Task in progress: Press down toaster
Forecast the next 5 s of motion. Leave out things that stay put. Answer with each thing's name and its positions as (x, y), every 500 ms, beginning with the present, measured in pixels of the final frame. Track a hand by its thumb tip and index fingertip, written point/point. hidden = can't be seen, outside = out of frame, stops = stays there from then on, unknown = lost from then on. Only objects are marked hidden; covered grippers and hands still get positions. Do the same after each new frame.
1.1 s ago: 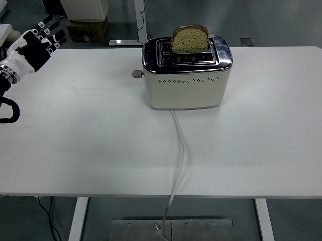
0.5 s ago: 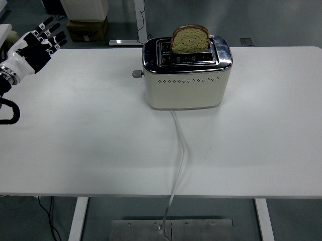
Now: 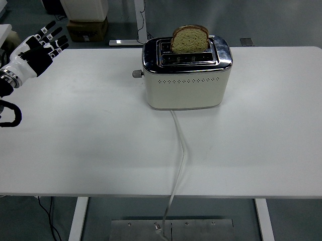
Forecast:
robot hand: (68, 45)/(55, 22) (68, 45)/(55, 22) (69, 46)/(56, 23) (73, 45)/(60, 21) (81, 49)/(72, 18) (88, 70)/(88, 27) (100, 97)/(110, 57) (111, 105)/(123, 67) (117, 104)/(131, 65) (121, 106)/(134, 68) (123, 108)/(137, 70)

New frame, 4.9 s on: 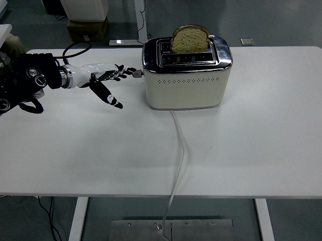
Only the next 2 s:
bread slice: (190, 41) (190, 42) (190, 47) (191, 48) (190, 43)
robot hand: (122, 107)/(136, 70) (125, 109)/(138, 71) (125, 115)/(138, 77) (123, 118)/(135, 82) (122, 121)/(131, 86)

